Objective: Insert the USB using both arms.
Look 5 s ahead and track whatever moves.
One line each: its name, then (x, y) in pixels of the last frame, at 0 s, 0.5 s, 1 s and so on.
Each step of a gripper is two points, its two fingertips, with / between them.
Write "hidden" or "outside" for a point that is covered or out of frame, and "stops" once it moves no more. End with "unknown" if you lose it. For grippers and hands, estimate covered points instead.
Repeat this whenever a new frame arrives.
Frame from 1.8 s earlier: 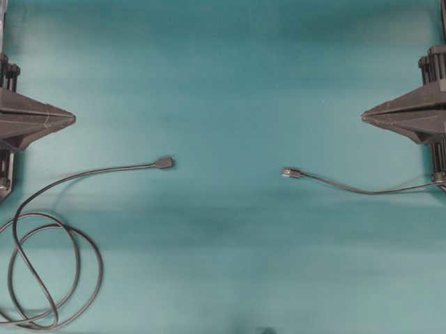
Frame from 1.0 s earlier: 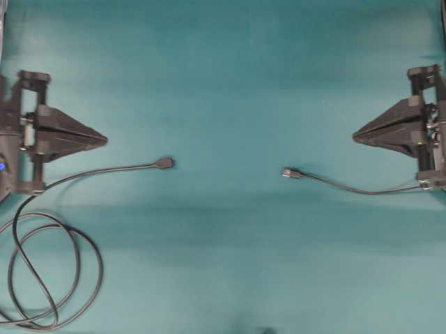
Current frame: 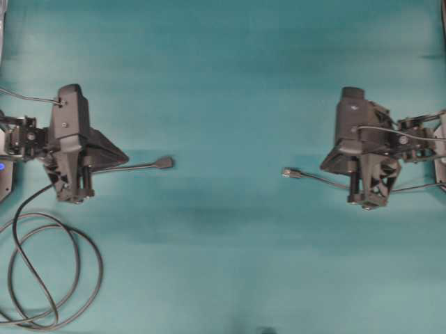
robot's left gripper: (126, 159)/(126, 159) (135, 145)/(136, 176) (143, 146)/(145, 181) (145, 146)/(147, 181) (145, 146)/(147, 181) (145, 146)/(147, 181) (144, 147)/(146, 182) (149, 151)/(149, 186) (160, 146)/(161, 180) (161, 147)/(163, 180) (168, 151)/(170, 175)
robot's right gripper: (319, 169)/(319, 165) (310, 181)/(312, 157) (304, 186)/(307, 157) (295, 188)/(297, 159) (294, 184)/(296, 163) (289, 185)/(290, 164) (293, 189)/(294, 173) stops

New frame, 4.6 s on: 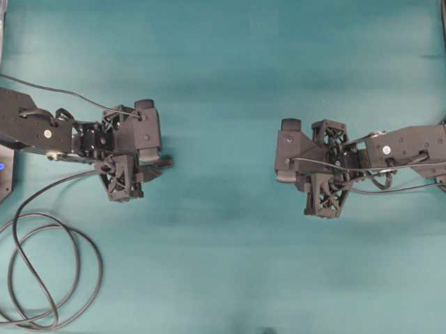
black USB socket connector: (163, 163) hidden hidden hidden hidden (183, 198) (170, 212) (173, 235) (197, 242) (208, 225) (230, 206)
black USB plug with metal tip: hidden hidden hidden hidden hidden (309, 184) (321, 155) (312, 150) (290, 169) (280, 185) (281, 183)
robot's left gripper: (161, 148)/(163, 179) (169, 151)/(170, 175) (168, 158)/(169, 173) (164, 167)/(164, 176) (160, 185)/(159, 194) (173, 198)/(174, 207) (158, 216)/(158, 221) (161, 241)/(159, 242) (188, 248)/(184, 248) (201, 232)/(199, 231) (228, 206)/(226, 205)
robot's right gripper: (294, 191)/(294, 176) (294, 191)/(294, 176) (294, 192)/(294, 177) (294, 196)/(293, 181) (306, 186)/(305, 169) (311, 195)/(307, 178) (323, 165)/(323, 148) (316, 162)/(316, 150) (296, 178)/(293, 169) (286, 192)/(283, 183) (287, 189)/(284, 181)

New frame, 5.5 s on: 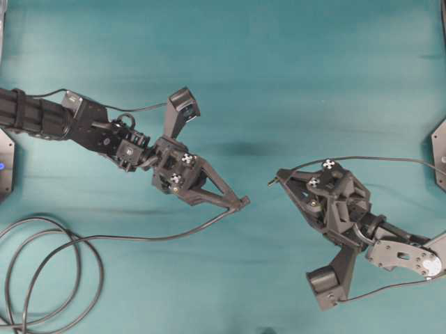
black USB socket connector: (240, 205) (245, 196) (247, 194) (248, 193) (250, 192) (250, 191) (249, 194) (250, 193) stops
black USB plug with metal tip: (277, 180) (275, 176) (272, 177) (270, 177) (269, 178) (266, 180) (265, 181) (264, 181) stops
robot's left gripper: (236, 211)/(235, 209) (241, 202)/(239, 201) (243, 201)/(242, 200) (247, 194)/(246, 193) (247, 196)/(246, 195) (247, 198)/(246, 197) (247, 199)/(246, 198) (247, 198)/(246, 197) (250, 193)/(249, 191) (251, 189)/(250, 188) (255, 190)/(254, 188)
robot's right gripper: (282, 187)/(278, 179) (280, 183)/(276, 176) (277, 184)/(273, 176) (276, 184)/(272, 177) (275, 183)/(270, 176) (271, 188)/(266, 180) (269, 189)/(265, 181) (269, 189)/(264, 182) (266, 187)/(261, 180) (263, 191)/(258, 185) (258, 197)/(253, 191)

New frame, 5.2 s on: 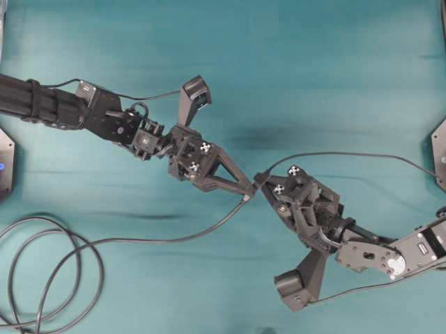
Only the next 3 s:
black USB socket connector: (252, 191) (250, 190) (248, 180) (241, 182) (235, 190) hidden hidden
black USB plug with metal tip: (261, 180) (261, 181) (261, 171) (254, 174) (247, 183) hidden hidden
robot's left gripper: (254, 190)/(253, 188) (251, 190)/(250, 188) (252, 176)/(252, 174) (244, 183)/(245, 186) (234, 179)/(238, 186) (241, 169)/(244, 178) (238, 160)/(252, 200)
robot's right gripper: (258, 197)/(253, 191) (258, 200)/(254, 192) (270, 204)/(265, 176) (301, 184)/(318, 134) (344, 125)/(369, 76) (348, 120)/(373, 73) (358, 113)/(382, 66)

